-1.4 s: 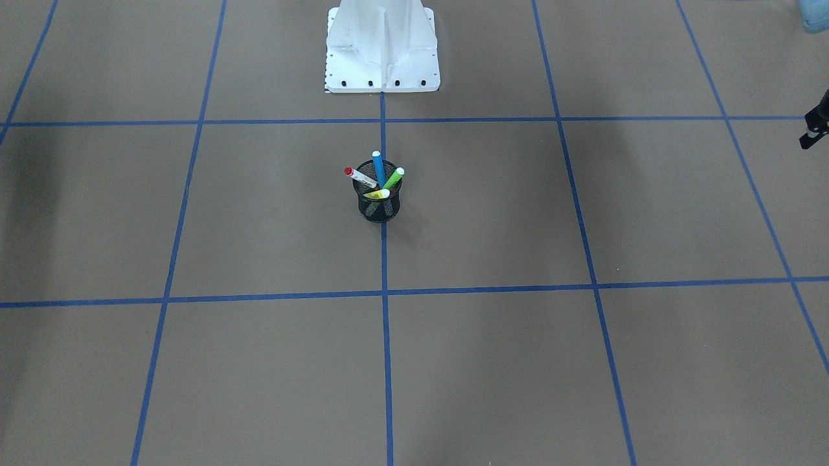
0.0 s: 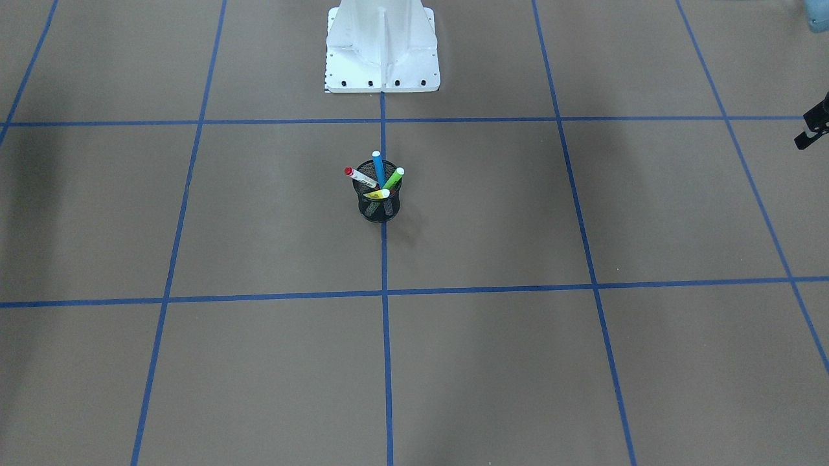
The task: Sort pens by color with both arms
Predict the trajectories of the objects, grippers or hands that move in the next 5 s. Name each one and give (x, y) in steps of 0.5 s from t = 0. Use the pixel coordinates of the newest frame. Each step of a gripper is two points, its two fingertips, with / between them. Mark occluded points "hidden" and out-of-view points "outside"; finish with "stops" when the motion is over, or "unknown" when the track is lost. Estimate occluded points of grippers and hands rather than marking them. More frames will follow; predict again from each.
robot's right gripper: outside outside (8, 183)/outside (160, 165)/(109, 173) (319, 143)/(268, 153) (377, 134)/(329, 145) (400, 140)/(359, 150) (397, 146)/(362, 155) (394, 153)/(365, 160) (390, 155)/(367, 160) (384, 156)/(375, 158)

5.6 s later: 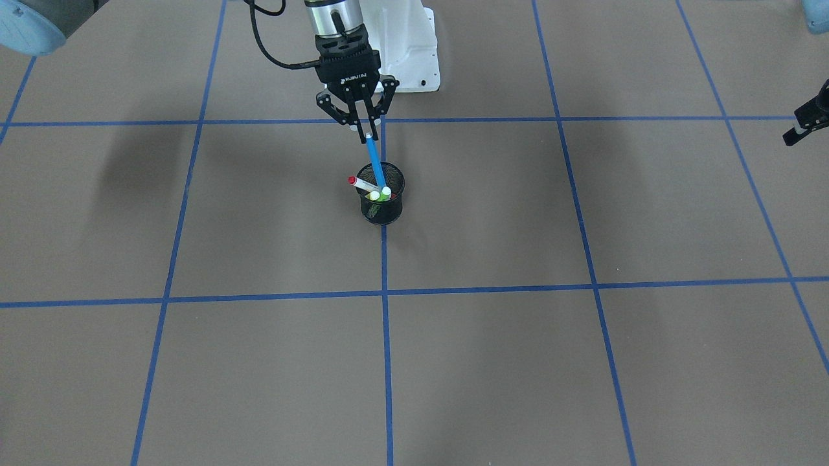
blue pen: (377, 168) (363, 172) (350, 182) (333, 245) (316, 308) (306, 349) stops
robot's left gripper: outside/(786, 143) outside/(786, 143) outside/(786, 143) outside/(786, 142) outside/(785, 141) outside/(786, 142) outside/(787, 144) (808, 154)/(761, 153) (685, 160)/(639, 170) (548, 142)/(504, 165) (426, 161)/(385, 193)
robot's right gripper: (372, 130)/(363, 133) (365, 97)/(355, 100) (347, 155)/(336, 157) (311, 270)/(301, 270) (304, 321)/(294, 320) (309, 315)/(300, 315) (310, 311)/(295, 310) (312, 278)/(268, 280) (239, 256)/(189, 260) (98, 247)/(45, 253) (17, 240)/outside

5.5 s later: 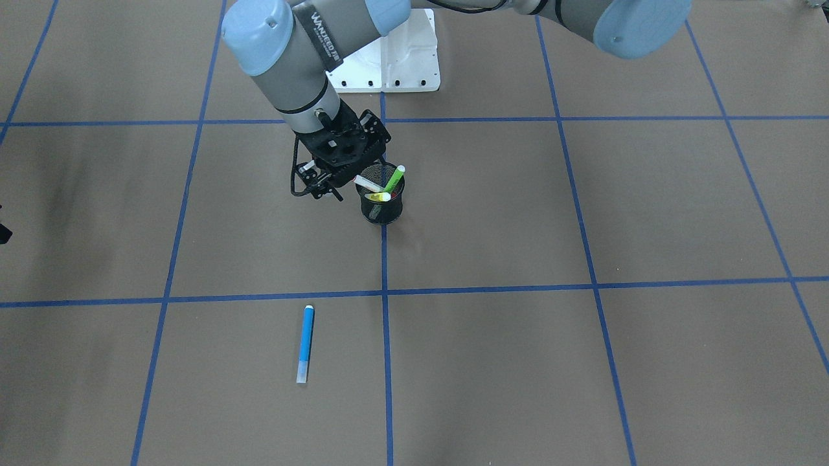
red and white marker: (372, 186) (372, 186) (372, 186) (373, 181) (374, 177) (379, 175) (379, 199) (364, 294) (353, 356) stops
robot's left gripper: (375, 167)/(337, 197) (371, 171)/(340, 195) (367, 166)/(340, 186) (360, 171)/(350, 179) (359, 156)/(351, 161) (366, 124)/(357, 130) (372, 170)/(362, 173) (365, 277)/(355, 278) (355, 327)/(344, 328) (356, 331)/(345, 331) (366, 329)/(335, 328)
robot's right gripper: (9, 238)/outside (7, 239)/outside (7, 241)/outside (6, 243)/outside (4, 243)/outside (3, 244)/outside outside outside stops

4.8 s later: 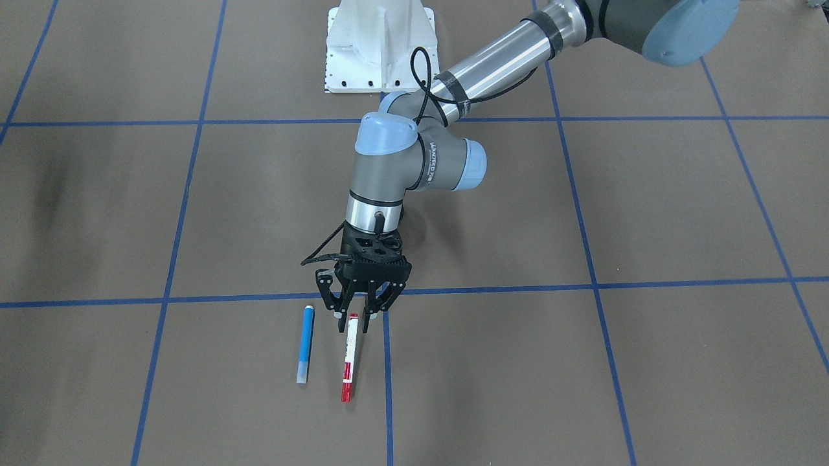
green pen: hidden hidden hidden (374, 201) (374, 201) (374, 201) (374, 201) (373, 202) (382, 228) (392, 257) (400, 285)
robot's left gripper: (358, 330)/(343, 330) (374, 324)/(320, 321) (421, 297)/(364, 293) (544, 268)/(491, 258) (636, 253)/(586, 242) (650, 245)/(601, 235) (650, 244)/(602, 235) (651, 245)/(602, 235) (651, 244)/(602, 235) (653, 242)/(604, 232) (658, 234)/(610, 224)
robot's right gripper: outside outside (66, 262)/(19, 268) (233, 241)/(192, 244) (349, 191)/(308, 199) (378, 178)/(338, 188) (377, 181)/(352, 187) (364, 186)/(357, 188) (356, 166)/(348, 169) (365, 205)/(356, 209) (406, 267)/(396, 267)

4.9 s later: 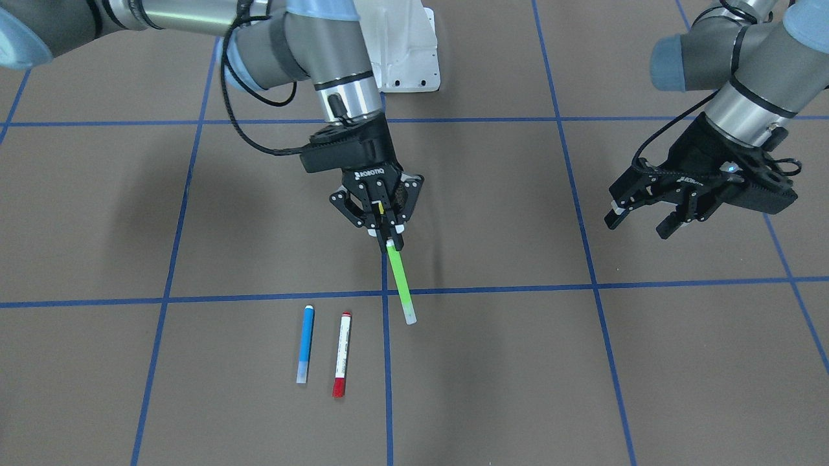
green pen: (400, 281) (399, 304) (398, 327) (398, 344) stops
robot's left gripper: (657, 235)/(609, 226) (660, 224)/(612, 213) (659, 222)/(611, 211) (659, 222)/(612, 211) (645, 219)/(600, 211) (557, 180)/(508, 179) (466, 139)/(416, 140) (428, 142)/(382, 141) (407, 163)/(365, 160) (401, 169)/(368, 167) (393, 172)/(371, 171)
robot's right gripper: (400, 256)/(389, 257) (409, 303)/(398, 302) (399, 317)/(389, 316) (413, 319)/(382, 316) (422, 293)/(366, 296) (284, 264)/(223, 271) (121, 250)/(56, 259) (87, 248)/(21, 257) (85, 250)/(19, 258) (81, 249)/(14, 257) (74, 248)/(7, 257)

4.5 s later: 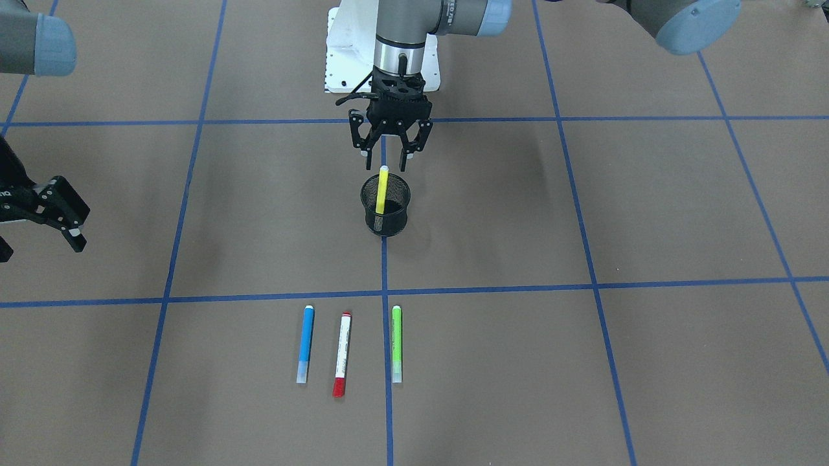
yellow pen: (381, 198) (381, 198) (381, 198) (384, 194) (389, 186) (394, 178) (422, 284) (440, 358) (444, 377) stops
robot's left gripper: (401, 169)/(368, 167) (393, 172)/(371, 171) (392, 174)/(374, 173) (386, 173)/(377, 173) (384, 152)/(374, 150) (416, 156)/(405, 155) (434, 254)/(424, 255) (447, 337)/(438, 339) (456, 347)/(447, 349) (460, 333)/(435, 337) (516, 284)/(465, 285)
robot's right gripper: (81, 249)/(14, 257) (74, 248)/(7, 257) (73, 248)/(5, 257) (71, 248)/(3, 257) (69, 249)/(1, 257) (70, 248)/(1, 257) (67, 243)/outside (65, 241)/outside (65, 242)/outside (66, 242)/outside (50, 250)/outside

